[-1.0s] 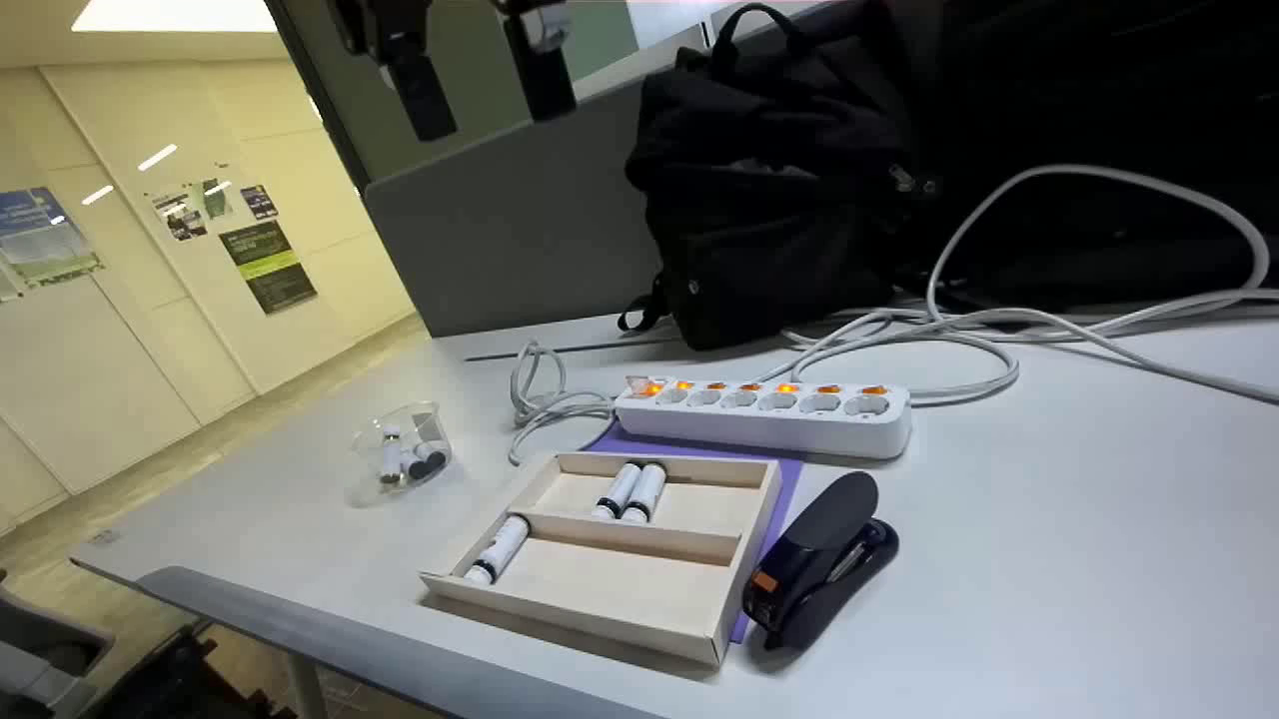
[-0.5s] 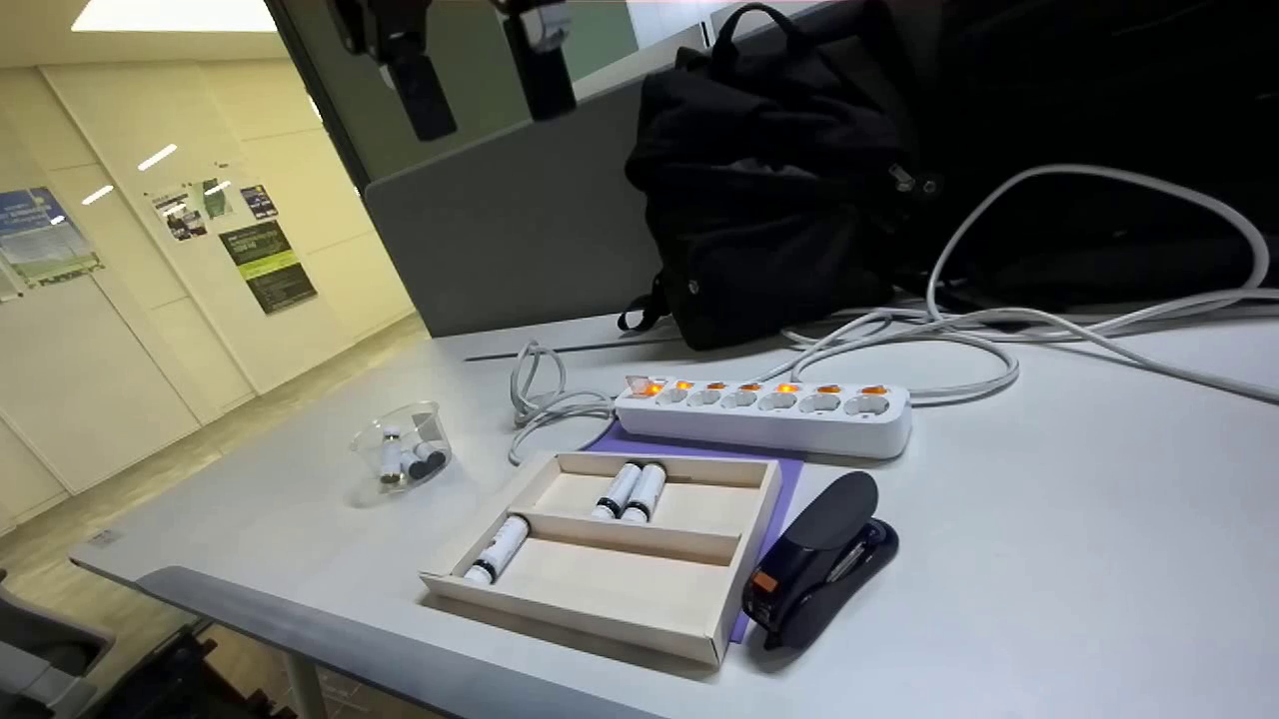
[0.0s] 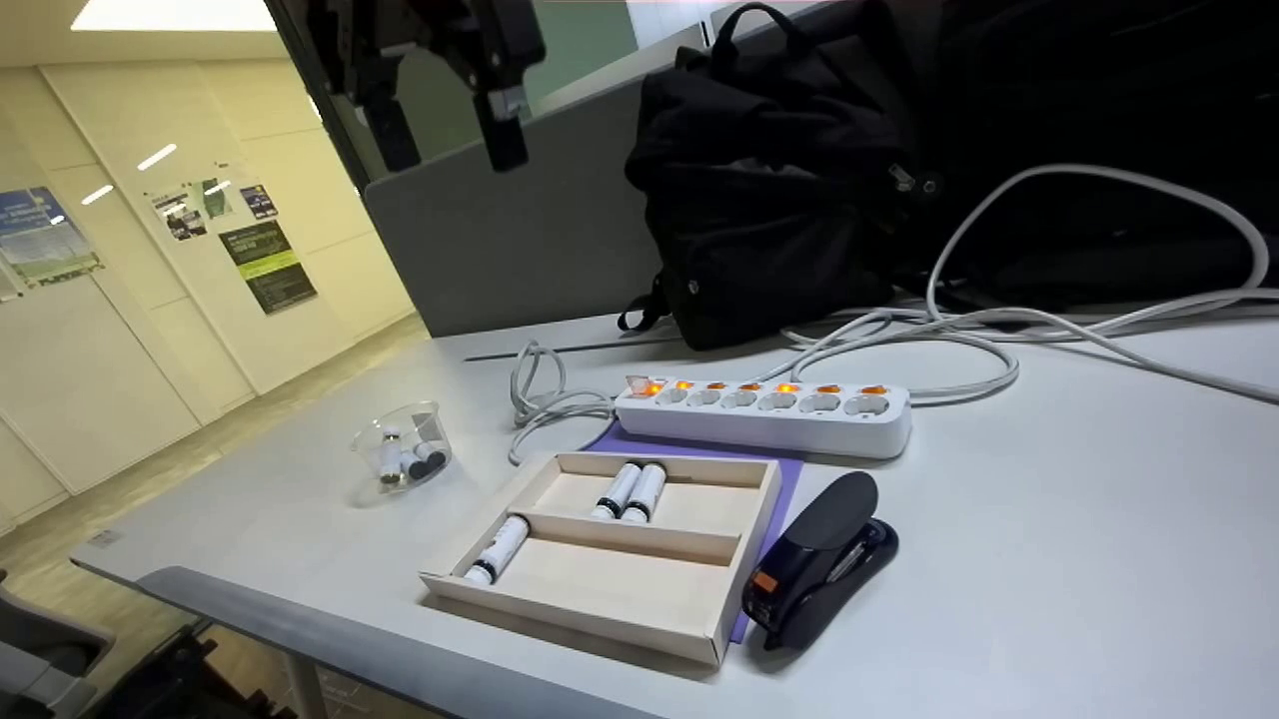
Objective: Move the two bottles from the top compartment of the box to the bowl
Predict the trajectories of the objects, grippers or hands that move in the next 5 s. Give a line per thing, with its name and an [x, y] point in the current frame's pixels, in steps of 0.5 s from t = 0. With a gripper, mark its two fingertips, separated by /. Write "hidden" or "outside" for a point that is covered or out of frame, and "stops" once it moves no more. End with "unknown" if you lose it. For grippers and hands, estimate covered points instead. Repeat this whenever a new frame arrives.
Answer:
white bottle with dark band: [618, 491] [618, 491] [618, 491] [618, 491] [618, 491] [615, 490] [611, 487] [593, 464] [548, 400] [483, 339] [401, 342]
white bottle with dark band: [643, 495] [643, 495] [643, 495] [643, 495] [643, 495] [640, 494] [634, 491] [614, 468] [567, 404] [501, 343] [419, 344]
black robot gripper: [404, 166]/[512, 166] [428, 313]/[521, 309] [501, 403]/[584, 396] [553, 439]/[634, 433] [576, 457]/[657, 457] [591, 471]/[665, 474] [599, 480]/[654, 484] [589, 465]/[632, 470] [545, 403]/[586, 405] [481, 343]/[521, 343] [399, 344]/[436, 344]

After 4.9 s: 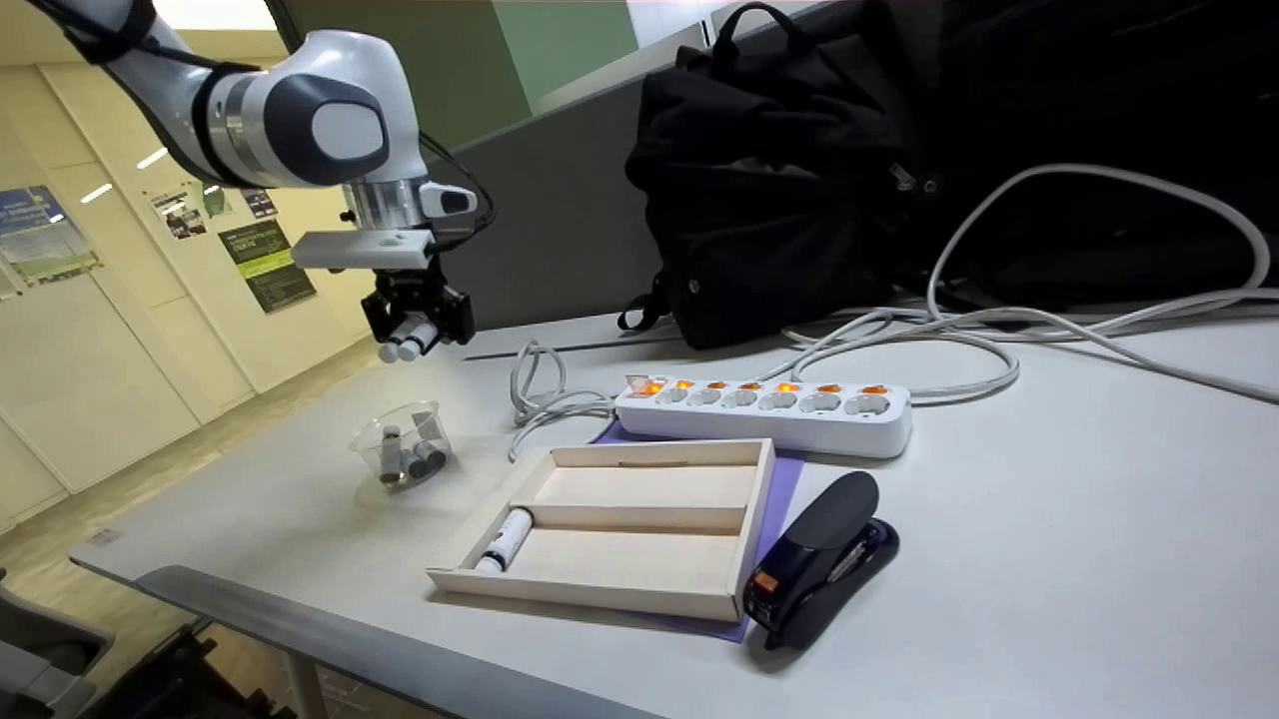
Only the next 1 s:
white bottle with dark band: [402, 337] [394, 369] [384, 389]
white bottle with dark band: [420, 340] [412, 371] [401, 389]
black robot gripper: [400, 340]/[438, 340] [392, 371]/[428, 371] [382, 389]/[417, 389]

